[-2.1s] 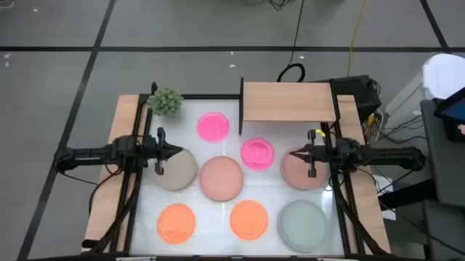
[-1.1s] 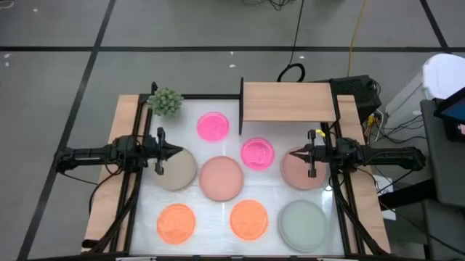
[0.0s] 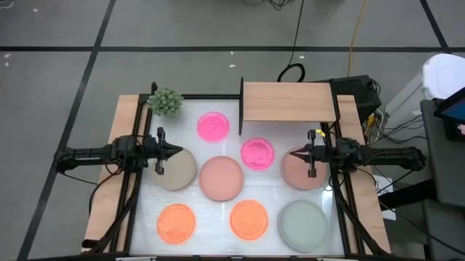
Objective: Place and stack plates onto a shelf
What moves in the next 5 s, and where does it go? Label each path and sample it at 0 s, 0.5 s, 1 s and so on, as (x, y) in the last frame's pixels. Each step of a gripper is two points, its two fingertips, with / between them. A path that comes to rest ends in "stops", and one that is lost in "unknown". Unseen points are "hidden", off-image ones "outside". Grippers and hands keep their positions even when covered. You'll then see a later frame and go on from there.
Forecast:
robot's left gripper: (183, 149)/(183, 150) (183, 149)/(183, 150) (183, 149)/(183, 150) (183, 149)/(183, 150) (183, 149)/(183, 149) (182, 146)/(182, 147) (169, 135)/(169, 136) (179, 136)/(179, 137) (199, 162)/(198, 164) (215, 176)/(215, 183) (225, 184)/(225, 191)
robot's right gripper: (288, 155)/(288, 155) (288, 153)/(288, 153) (295, 144)/(295, 144) (297, 133)/(297, 133) (295, 130)/(295, 130) (288, 133)/(288, 133) (283, 137)/(283, 137) (284, 154)/(284, 154) (289, 168)/(289, 168) (288, 185)/(288, 183) (290, 192)/(290, 182)

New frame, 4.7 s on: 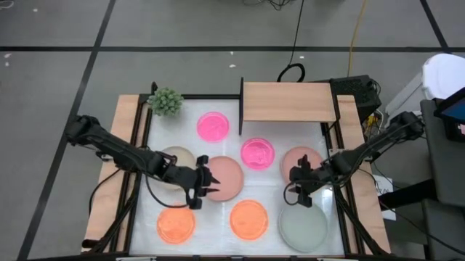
large salmon plate: (303, 168) (303, 168) (299, 165) (295, 161) (297, 166) (300, 167) (302, 165) (304, 152) (308, 132) (311, 113) (310, 102)
robot's right gripper: (289, 190)/(289, 185) (291, 189)/(291, 179) (290, 184)/(291, 176) (290, 180)/(290, 180) (292, 184)/(292, 184) (293, 186)/(293, 186) (297, 183)/(297, 183) (300, 172)/(300, 172) (304, 153)/(304, 153) (305, 132)/(305, 132) (300, 119)/(300, 119)

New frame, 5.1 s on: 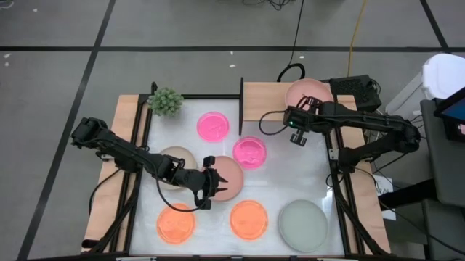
robot's left gripper: (228, 182)/(227, 189) (228, 182)/(227, 189) (228, 182)/(227, 189) (228, 182)/(227, 189) (228, 182)/(227, 189) (228, 182)/(227, 189) (228, 182)/(228, 189) (222, 195)/(222, 202) (212, 199)/(211, 206) (195, 210)/(194, 217) (171, 210)/(172, 215)
robot's right gripper: (300, 119)/(300, 119) (301, 116)/(301, 116) (303, 115)/(303, 115) (304, 115)/(304, 115) (303, 117)/(305, 114) (303, 117)/(306, 114) (286, 142)/(288, 138) (279, 174)/(279, 169) (273, 193)/(273, 188) (273, 202)/(272, 196) (273, 202)/(272, 197)

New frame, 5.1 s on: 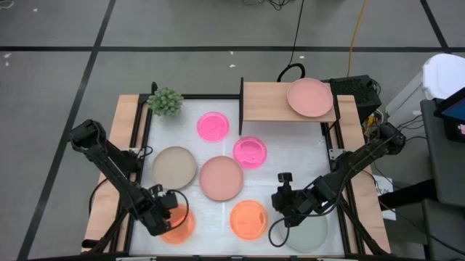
small orange plate: (176, 223) (176, 223) (175, 223) (174, 224) (176, 224) (183, 215) (196, 197) (203, 186) (208, 178) (212, 174) (214, 175)
robot's left gripper: (169, 209)/(170, 213) (166, 206)/(167, 211) (165, 207)/(167, 211) (166, 209)/(167, 211) (167, 210)/(167, 210) (174, 201)/(174, 201) (187, 182)/(187, 182) (196, 167)/(196, 167) (197, 165)/(197, 165) (197, 162)/(197, 162) (201, 164)/(201, 164)
robot's right gripper: (273, 202)/(272, 197) (273, 202)/(272, 197) (272, 203)/(272, 197) (273, 203)/(272, 197) (272, 203)/(272, 197) (271, 204)/(270, 198) (260, 206)/(259, 201) (242, 192)/(240, 190) (230, 188)/(228, 186) (229, 179)/(226, 178) (231, 178)/(230, 178)

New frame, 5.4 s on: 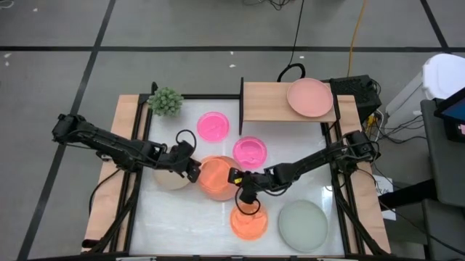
small orange plate: (215, 175) (217, 176) (223, 169) (238, 144) (252, 119) (261, 102) stops
robot's left gripper: (201, 164)/(201, 164) (204, 156)/(208, 162) (210, 149)/(215, 159) (213, 150)/(217, 161) (214, 151)/(217, 162) stops
robot's right gripper: (231, 178)/(230, 178) (231, 178)/(231, 178) (237, 183)/(237, 183) (256, 165)/(256, 165) (264, 137)/(264, 137) (267, 116)/(267, 116) (267, 111)/(267, 111) (266, 113)/(266, 113) (267, 111)/(267, 111) (266, 114)/(266, 112) (268, 114)/(268, 109)

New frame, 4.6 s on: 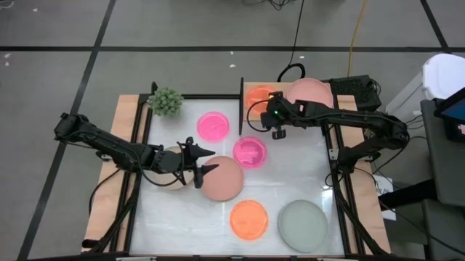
large salmon plate: (222, 178) (222, 178) (222, 178) (222, 178) (222, 178) (222, 178) (222, 178) (226, 180) (230, 184) (230, 187) (232, 188)
robot's left gripper: (216, 153)/(219, 165) (216, 155)/(219, 167) (215, 167)/(216, 179) (208, 190)/(206, 204) (209, 196)/(207, 209) (211, 195)/(209, 203) (213, 197)/(213, 198) (216, 200)/(216, 200) (216, 205)/(216, 205) stops
robot's right gripper: (266, 115)/(266, 112) (270, 119)/(271, 113) (275, 156)/(275, 150) (273, 180)/(272, 175) (274, 187)/(273, 182) (274, 187)/(273, 182) (274, 187)/(273, 181) (266, 192)/(265, 187) (258, 191)/(256, 185) (254, 192)/(251, 186) (253, 195)/(251, 192)

